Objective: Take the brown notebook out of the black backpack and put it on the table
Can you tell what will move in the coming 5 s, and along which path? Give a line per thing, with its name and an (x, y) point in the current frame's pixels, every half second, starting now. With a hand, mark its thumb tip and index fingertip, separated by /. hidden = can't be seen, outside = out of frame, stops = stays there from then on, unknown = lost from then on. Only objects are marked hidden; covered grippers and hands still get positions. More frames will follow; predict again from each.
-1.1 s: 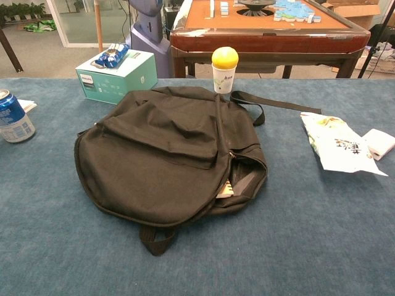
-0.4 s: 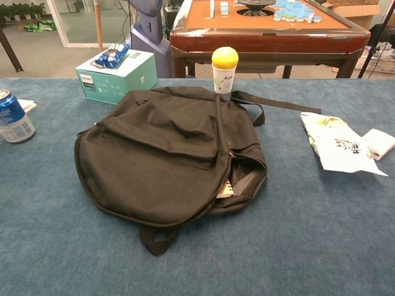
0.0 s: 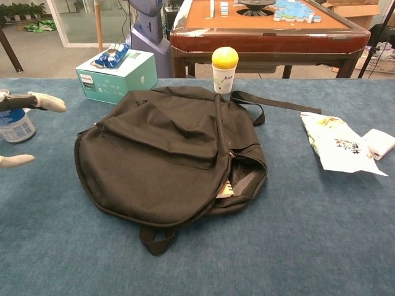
black backpack: (172, 157) (172, 157) (173, 156) (174, 155) (173, 154) (173, 150) (172, 144) (171, 139) (171, 138) stops
left robot hand: (34, 158)/(65, 109) (85, 183)/(127, 135) (108, 182)/(142, 149) (117, 157)/(135, 147) (117, 117)/(130, 123) (121, 95)/(130, 104) (124, 82)/(132, 91) (117, 77)/(127, 87) (115, 76)/(125, 85) (114, 77)/(124, 86) (110, 77)/(120, 86)
right robot hand: outside outside outside outside outside outside (377, 182)/(346, 148) (294, 196)/(258, 170) (239, 201)/(210, 175) (219, 202)/(193, 173) (211, 205)/(186, 175)

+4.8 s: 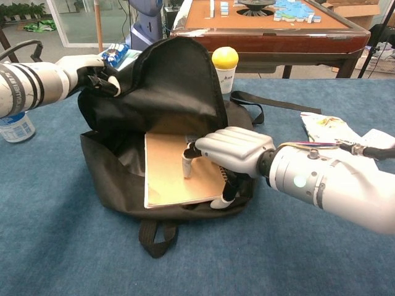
black backpack: (170, 137) (169, 136) (168, 135) (167, 133) (166, 132) (166, 136) (170, 151) (169, 156) stops
brown spiral notebook: (185, 168) (184, 166) (180, 159) (176, 146) (180, 131) (219, 110) (309, 71) (329, 111) (302, 146) (294, 162) (294, 162)
left robot hand: (111, 77)/(121, 86) (109, 77)/(119, 86) (108, 76)/(118, 85) (106, 73)/(116, 82) (102, 72)/(112, 81) (104, 79)/(114, 87) (115, 109)/(125, 98) (93, 112)/(101, 88) (79, 114)/(87, 87) (58, 113)/(65, 85) (0, 97)/(3, 67)
right robot hand: (211, 205)/(187, 177) (210, 205)/(185, 173) (202, 192)/(179, 166) (188, 161)/(175, 152) (190, 130)/(181, 126) (235, 56)/(222, 51) (332, 8)/(315, 7) (347, 49)/(331, 45) (308, 94)/(295, 85) (314, 81)/(291, 18) outside

